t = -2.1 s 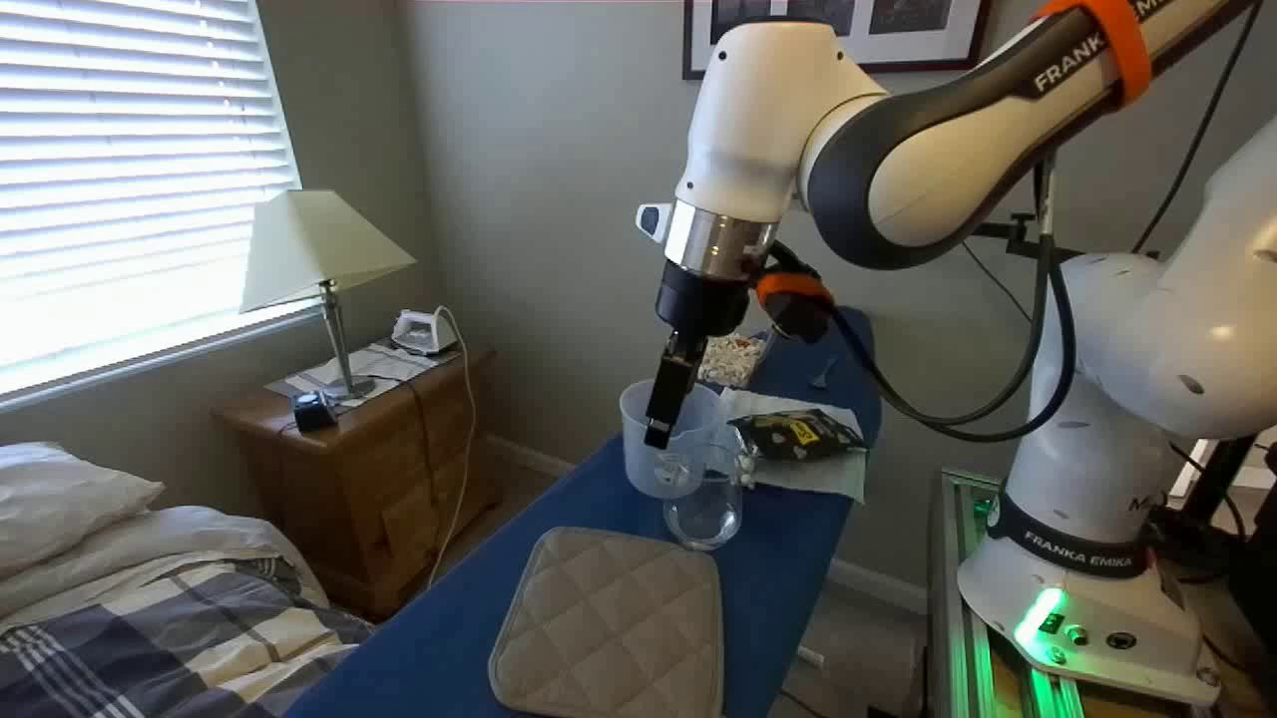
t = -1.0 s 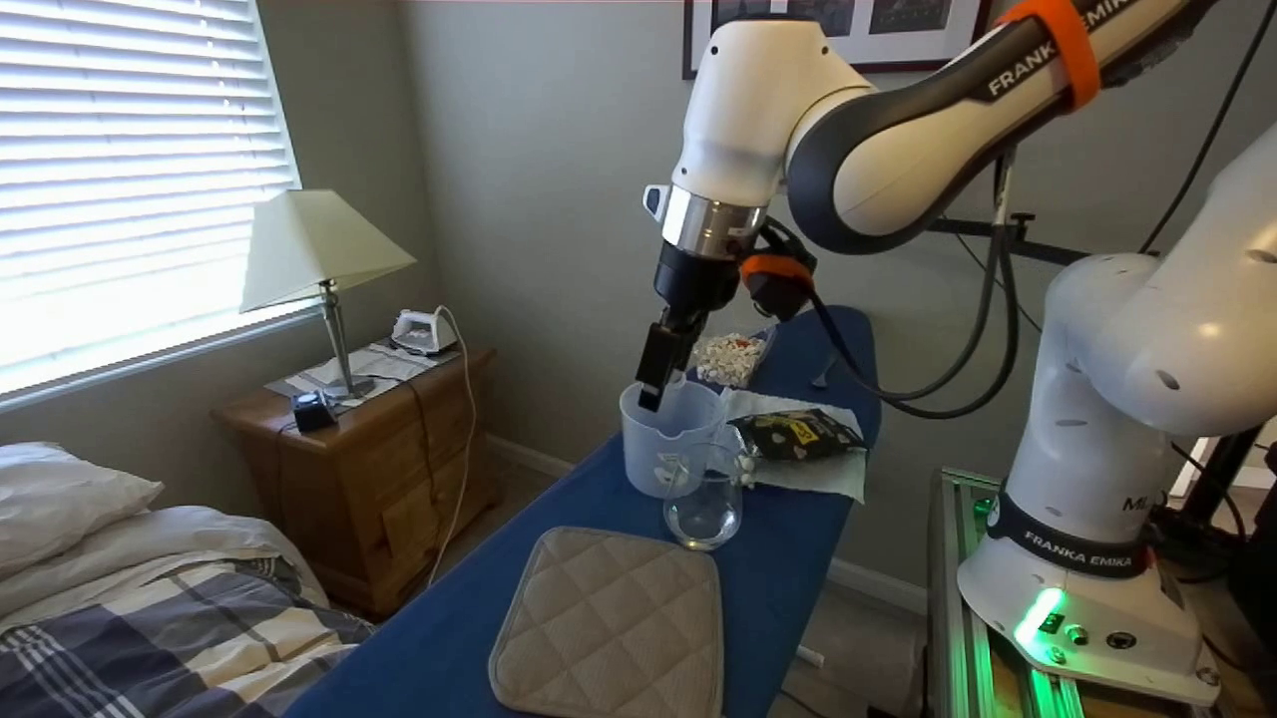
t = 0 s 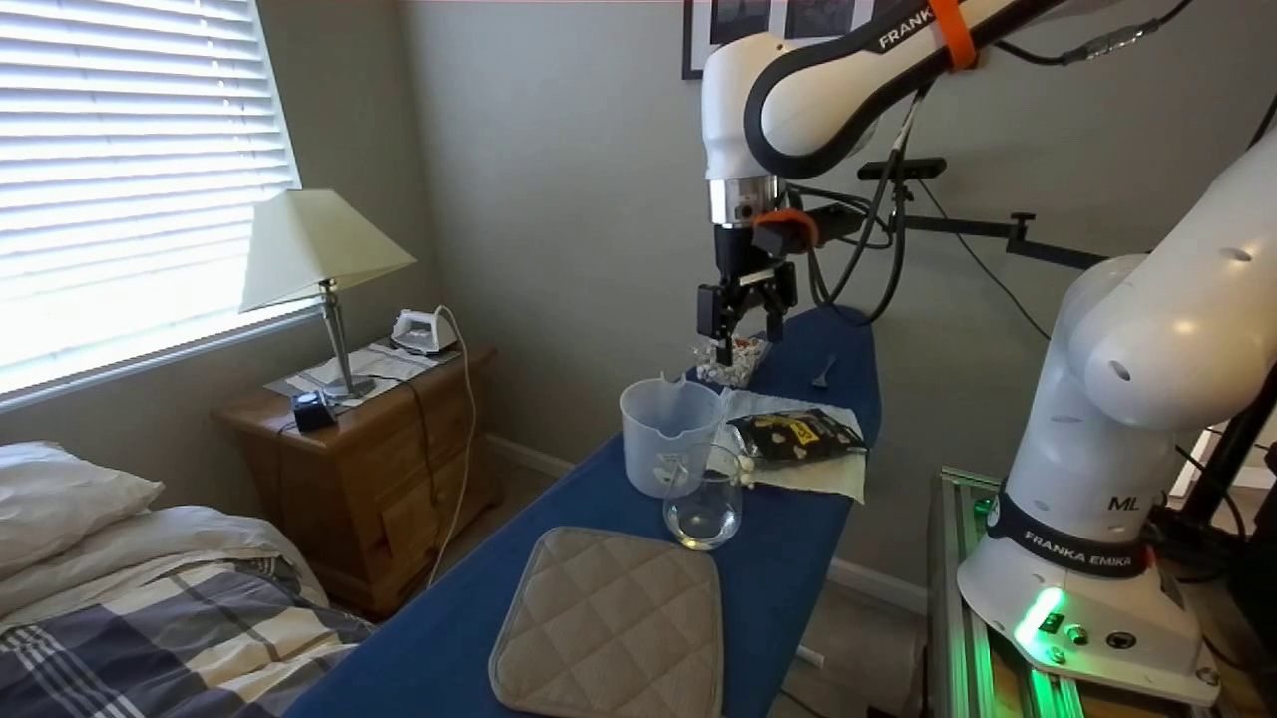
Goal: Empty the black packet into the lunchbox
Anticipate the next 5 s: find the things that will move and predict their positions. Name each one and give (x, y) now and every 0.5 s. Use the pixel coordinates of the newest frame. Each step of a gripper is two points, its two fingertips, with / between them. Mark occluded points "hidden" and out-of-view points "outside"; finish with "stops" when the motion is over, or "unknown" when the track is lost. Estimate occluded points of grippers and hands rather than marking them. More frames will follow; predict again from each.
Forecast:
gripper: (773, 341)/(727, 362) (784, 337)/(736, 356) (818, 326)/(764, 338) (853, 358)/(795, 371) (857, 387)/(802, 401) (825, 401)/(774, 409) (804, 418)/(770, 422) (794, 425)/(778, 426) (787, 428)/(787, 428) (786, 423)/(766, 426) (803, 419)/(756, 425)

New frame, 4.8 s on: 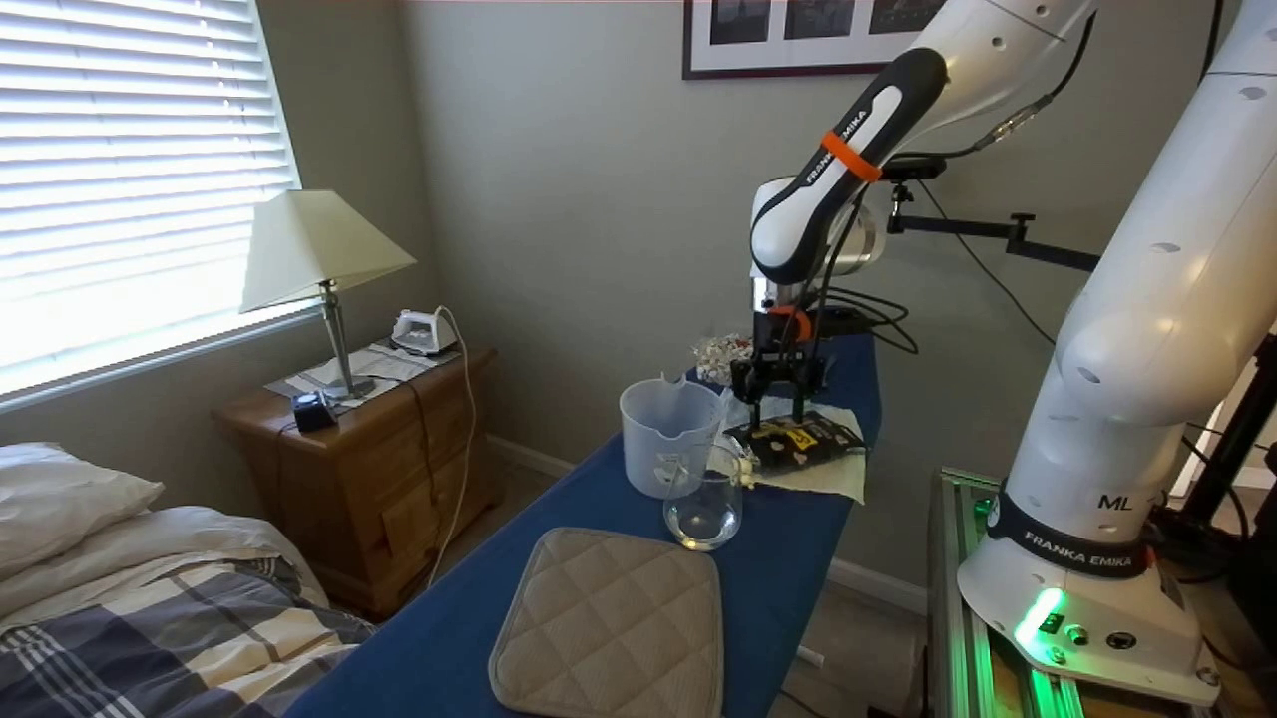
black snack packet: (794, 441) (796, 442) (797, 444) (794, 439) (782, 424) (769, 408) (753, 365) (745, 340) (740, 318) (738, 301) (737, 291)
gripper: (795, 421)/(758, 425) (806, 421)/(754, 428) (805, 433)/(764, 440) (791, 437)/(776, 440) (779, 432)/(768, 434) (759, 398)/(749, 400) (747, 354)/(738, 355) (741, 326)/(731, 326) (733, 309)/(724, 310) (730, 280)/(723, 282) (731, 278)/(726, 281)

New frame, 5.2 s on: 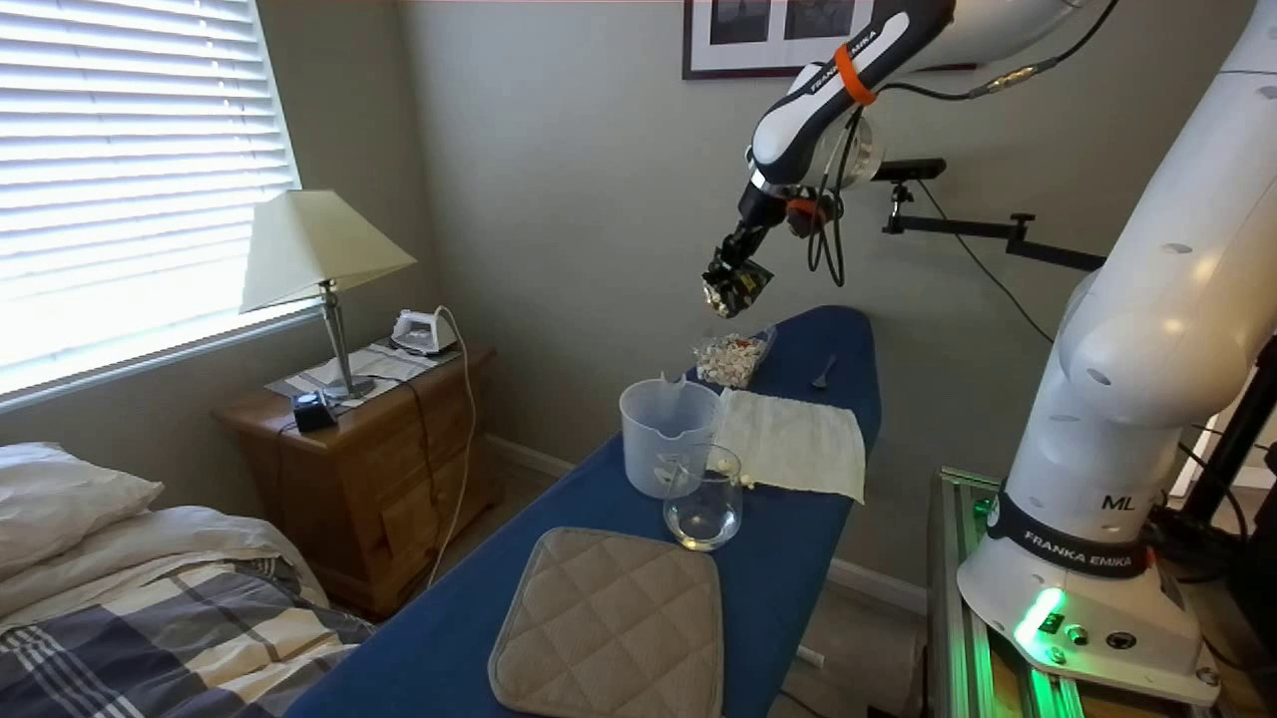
black snack packet: (736, 287) (734, 284) (731, 276) (727, 268) (730, 273) (735, 268) (742, 261) (745, 268) (740, 274) (718, 269) (717, 259)
gripper: (728, 275)/(724, 278) (727, 274)/(723, 278) (724, 268)/(721, 273) (720, 261)/(717, 266) (725, 266)/(723, 272) (719, 255)/(718, 262) (733, 255)/(731, 262) (741, 261)/(738, 268) (736, 270)/(733, 277) (708, 261)/(706, 268) (707, 254)/(706, 261)

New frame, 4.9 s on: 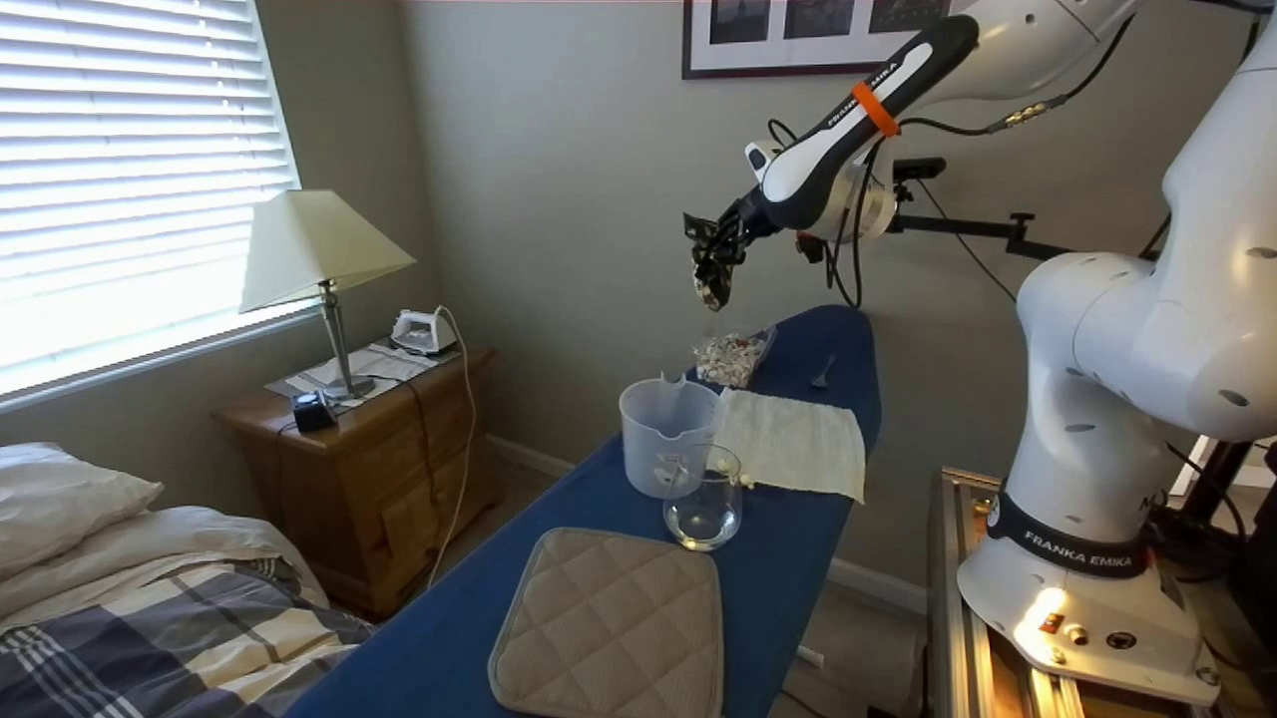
black snack packet: (714, 259) (731, 257) (739, 259) (737, 261) (731, 261) (741, 262) (745, 267) (743, 275) (744, 282) (740, 288) (736, 289)
gripper: (705, 254)/(704, 261) (725, 253)/(723, 260) (730, 252)/(729, 260) (731, 258)/(732, 266) (719, 258)/(720, 267) (737, 260)/(737, 268) (735, 261)/(733, 269) (732, 270)/(729, 277) (734, 277)/(730, 283) (732, 282)/(729, 287) (728, 281)/(722, 291)

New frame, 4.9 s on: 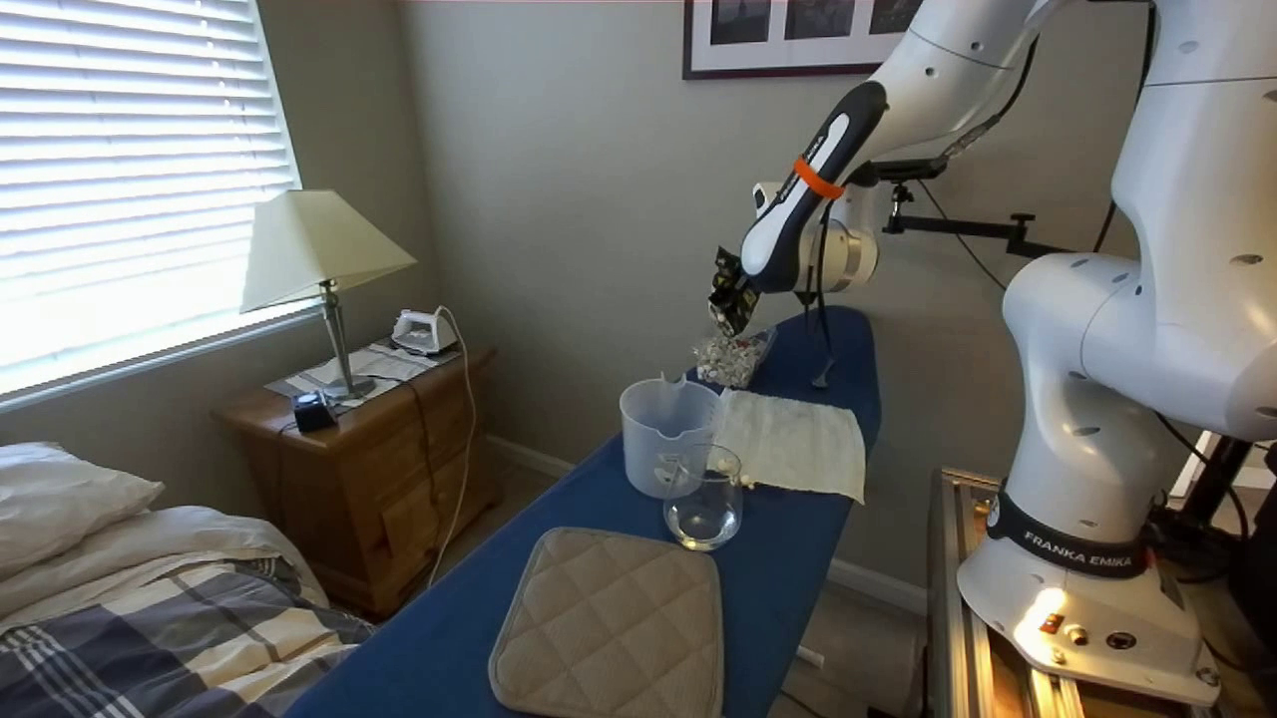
black snack packet: (736, 289) (731, 290) (726, 295) (725, 323) (712, 310) (697, 287) (747, 305) (801, 327) (815, 345) (789, 365) (757, 400)
gripper: (729, 282)/(723, 290) (722, 287)/(722, 287) (718, 287)/(718, 287) (718, 312)/(718, 312) (693, 304)/(693, 304) (685, 269)/(685, 269) (744, 266)/(743, 267) (807, 303)/(806, 303) (812, 334)/(812, 335) (791, 340)/(778, 347) (790, 331)/(757, 348)

